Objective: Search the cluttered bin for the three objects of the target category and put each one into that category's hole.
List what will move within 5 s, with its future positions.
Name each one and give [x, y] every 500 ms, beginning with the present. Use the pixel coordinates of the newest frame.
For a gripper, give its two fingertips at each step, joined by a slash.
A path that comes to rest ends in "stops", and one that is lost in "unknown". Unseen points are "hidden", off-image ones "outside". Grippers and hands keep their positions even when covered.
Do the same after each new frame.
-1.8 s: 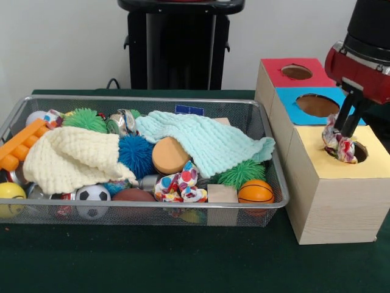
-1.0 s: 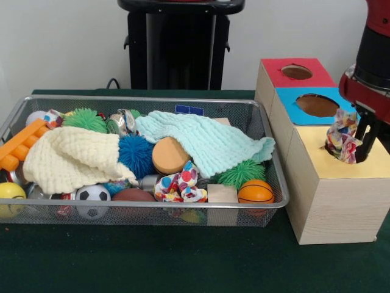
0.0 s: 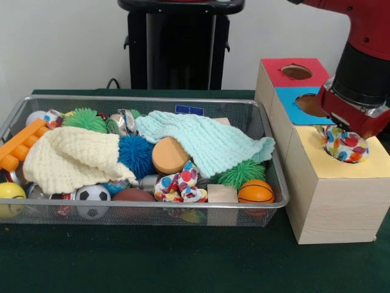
crumpled polka-dot paper: [345, 144] [342, 154] [342, 154] [344, 153] [346, 153] stops
gripper: [329, 158]/[329, 158] [329, 189]/[329, 189] [331, 189]/[331, 189] [332, 185]/[332, 185] [328, 174]/[328, 174] [332, 157]/[332, 157] [341, 132]/[341, 132] [352, 120]/[352, 120] [319, 102]/[319, 102] [287, 103]/[287, 103] [219, 119]/[219, 119]

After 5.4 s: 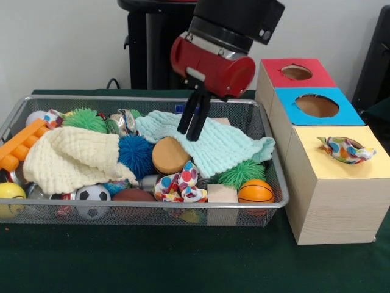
gripper: [181, 136]/[181, 136] [202, 170]/[199, 168] [228, 178]/[206, 167] [240, 170]/[217, 159] [218, 167]/[196, 155] [196, 173]/[176, 160] [191, 192]/[172, 179] [200, 197]/[182, 185] [202, 186]/[185, 173] [189, 183]/[183, 178] [177, 185]/[177, 185]

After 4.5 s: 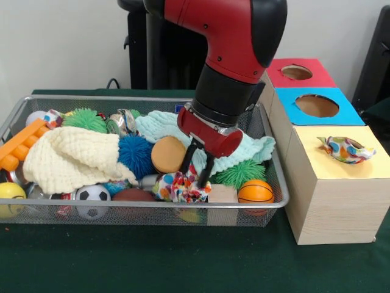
gripper: [192, 184]/[182, 176] [178, 185]/[178, 185] [181, 180]/[181, 180] [198, 142]/[198, 142] [200, 132]/[200, 132] [208, 152]/[188, 139] [208, 160]/[189, 148] [206, 169]/[187, 156] [203, 177]/[186, 163] [191, 177]/[174, 164] [185, 182]/[168, 168]

